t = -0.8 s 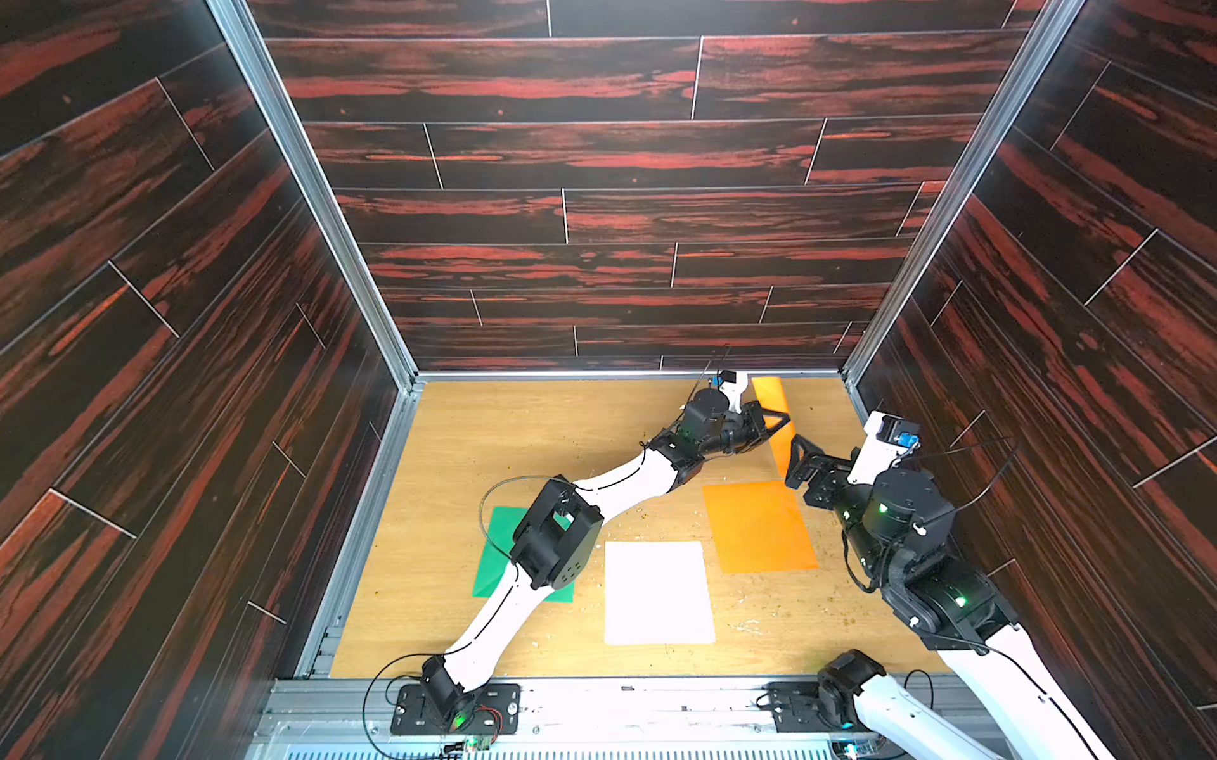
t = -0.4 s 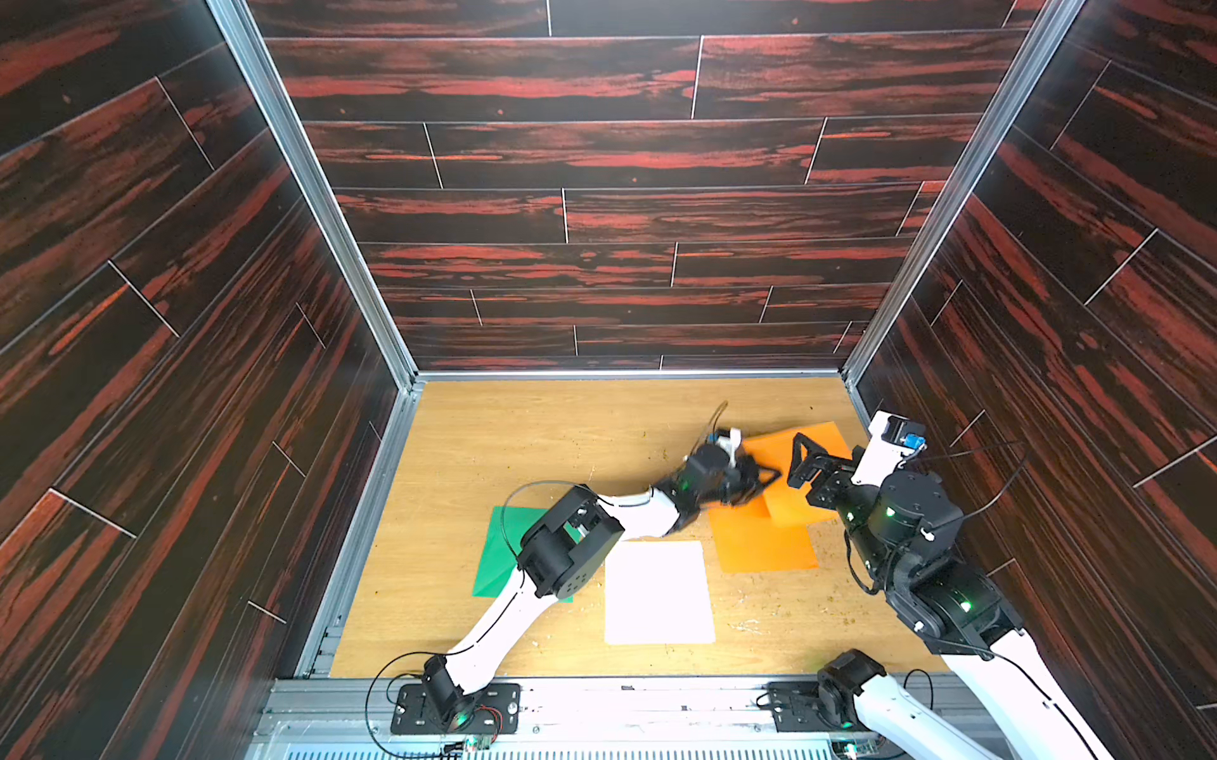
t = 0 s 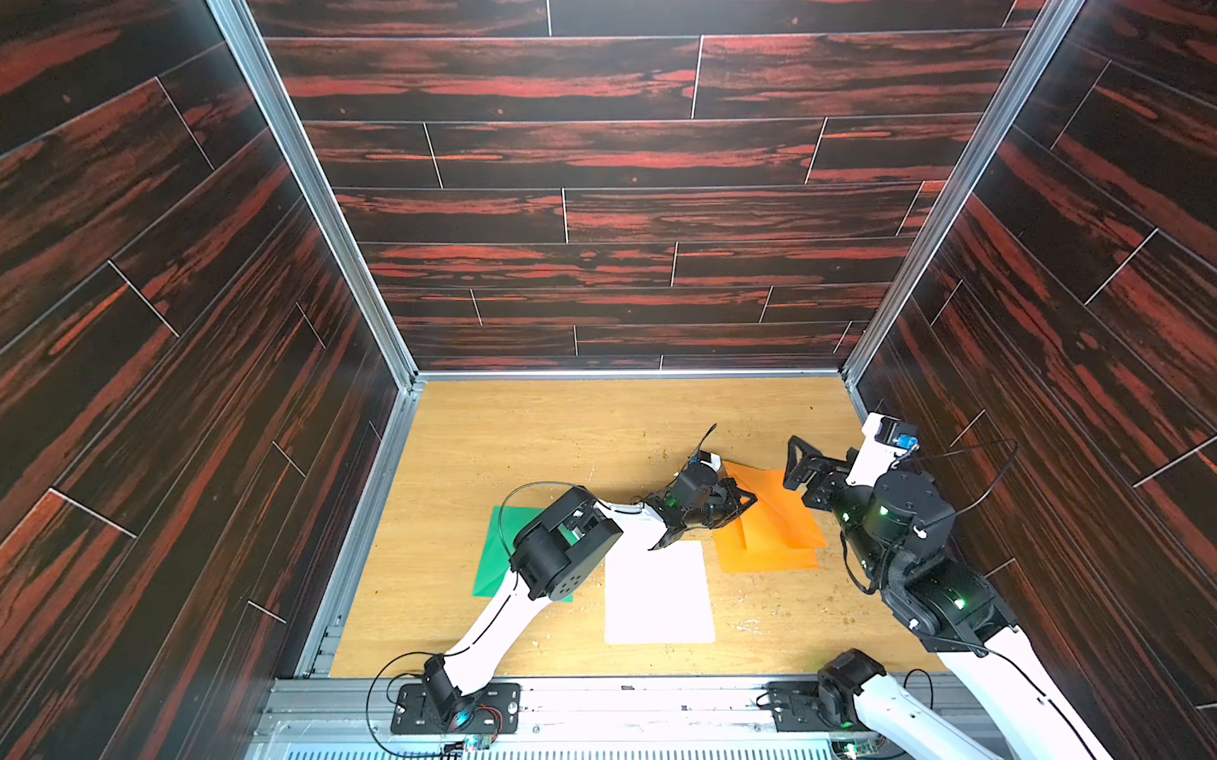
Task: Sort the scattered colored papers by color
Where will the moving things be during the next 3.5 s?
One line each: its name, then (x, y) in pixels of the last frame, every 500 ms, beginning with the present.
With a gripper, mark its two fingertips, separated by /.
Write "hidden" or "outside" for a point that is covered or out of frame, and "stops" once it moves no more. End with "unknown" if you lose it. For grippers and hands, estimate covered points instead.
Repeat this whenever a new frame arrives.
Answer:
orange paper sheet: (776, 507) (768, 515) (764, 522) stops
robot's left gripper: (756, 499)/(756, 499) (747, 507)/(747, 507) (742, 516)/(742, 516) (726, 524)/(739, 518) (688, 522)/(706, 520) (540, 449)/(587, 439) (406, 495)/(452, 475) (428, 495)/(473, 479)
robot's right gripper: (791, 439)/(846, 451) (788, 440)/(842, 451) (782, 440)/(836, 451) (778, 440)/(833, 451) (772, 442)/(826, 452) (741, 432)/(793, 439) (760, 465)/(808, 469) (775, 476)/(824, 479)

